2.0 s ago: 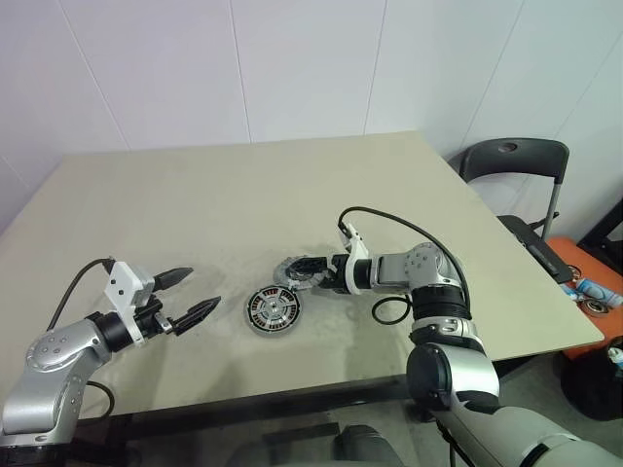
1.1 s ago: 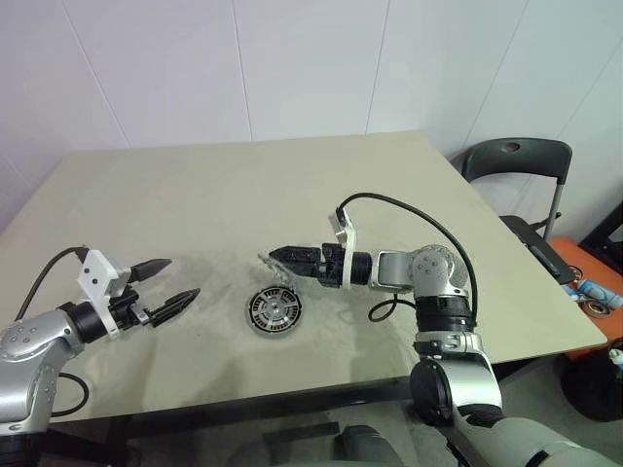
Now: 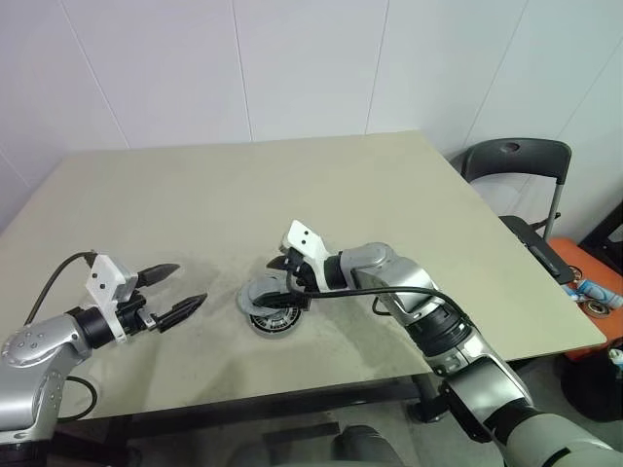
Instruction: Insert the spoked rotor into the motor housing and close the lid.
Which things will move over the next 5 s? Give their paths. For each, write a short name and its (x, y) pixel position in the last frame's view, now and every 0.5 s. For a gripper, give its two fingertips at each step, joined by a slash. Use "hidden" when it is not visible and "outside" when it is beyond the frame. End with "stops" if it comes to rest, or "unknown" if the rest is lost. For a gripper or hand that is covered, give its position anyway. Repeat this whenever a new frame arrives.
gray round motor lid: (264, 296) (265, 296) (264, 296) (263, 296) (265, 299) (268, 304) (273, 310) (275, 311) stops
right gripper: (252, 303)/(266, 266) (255, 306)/(269, 274) (255, 306)/(267, 276) (255, 306)/(266, 278) (258, 310)/(264, 279) (263, 315)/(265, 283) (269, 322)/(268, 288) stops

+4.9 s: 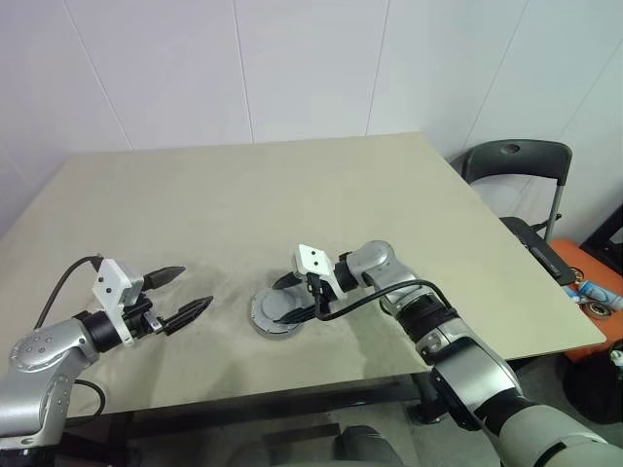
left gripper: (186, 268)/(214, 297) (189, 268)/(217, 297) (219, 273)/(237, 293) (247, 289)/(254, 297) (252, 304)/(257, 309) (255, 310)/(260, 313) stops
right gripper: (274, 321)/(272, 287) (274, 322)/(272, 288) (274, 323)/(272, 289) (274, 323)/(272, 289) (274, 323)/(273, 289) (282, 310)/(286, 282) (297, 290)/(305, 270) (303, 292)/(315, 288) (299, 300)/(314, 308) (290, 299)/(310, 311) (286, 300)/(303, 310)

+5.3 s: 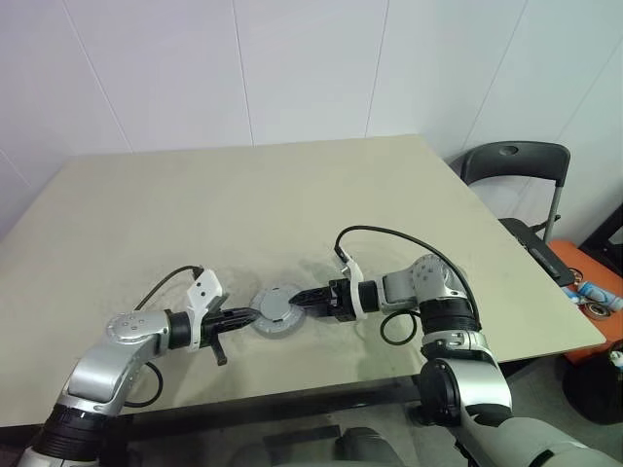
gray round motor lid: (277, 308) (271, 310) (267, 312) (269, 302) (273, 272) (263, 261) (247, 262) (242, 268) (239, 270) (225, 267) (203, 262)
round motor housing with spoked rotor: (277, 313) (273, 313) (269, 314) (270, 305) (274, 275) (264, 264) (248, 265) (243, 270) (240, 272) (226, 270) (204, 265)
left gripper: (256, 310)/(261, 313) (251, 300)/(256, 303) (239, 284)/(242, 287) (221, 288)/(218, 296) (220, 289)/(216, 305) (223, 286)/(226, 298) (226, 277)/(228, 294) (233, 268)/(230, 287) (235, 266)/(229, 284) (221, 263)/(216, 281) (200, 258)/(196, 276)
right gripper: (288, 302)/(301, 307) (288, 301)/(298, 307) (284, 299)/(294, 305) (285, 285)/(296, 292) (290, 255)/(300, 263) (282, 245)/(293, 255) (268, 244)/(281, 255) (263, 249)/(277, 259) (261, 250)/(275, 261) (263, 254)/(277, 263) (267, 260)/(281, 266)

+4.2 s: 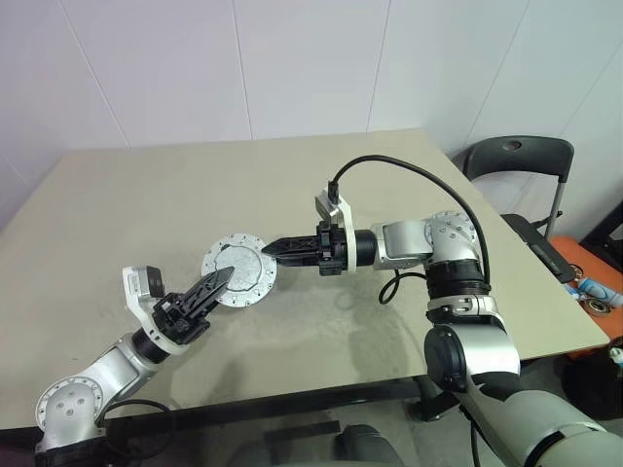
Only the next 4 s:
gray round motor lid: (238, 270) (217, 265) (195, 260) (163, 258) (133, 260) (130, 265) (132, 272) (134, 279) (131, 280)
round motor housing with spoked rotor: (239, 272) (218, 268) (196, 263) (164, 263) (134, 266) (131, 270) (133, 278) (135, 283) (132, 284)
left gripper: (235, 267)/(229, 284) (213, 261)/(208, 279) (191, 255)/(187, 274) (161, 252)/(159, 270) (131, 251)/(133, 270) (127, 254)/(129, 273) (126, 265)/(140, 271) (145, 263)/(189, 257) (161, 244)/(225, 242)
right gripper: (261, 250)/(275, 261) (265, 256)/(279, 264) (269, 262)/(282, 267) (279, 280)/(292, 268) (288, 296)/(299, 265) (289, 298)/(298, 264) (289, 299)/(298, 265) (297, 291)/(308, 260) (311, 282)/(324, 255)

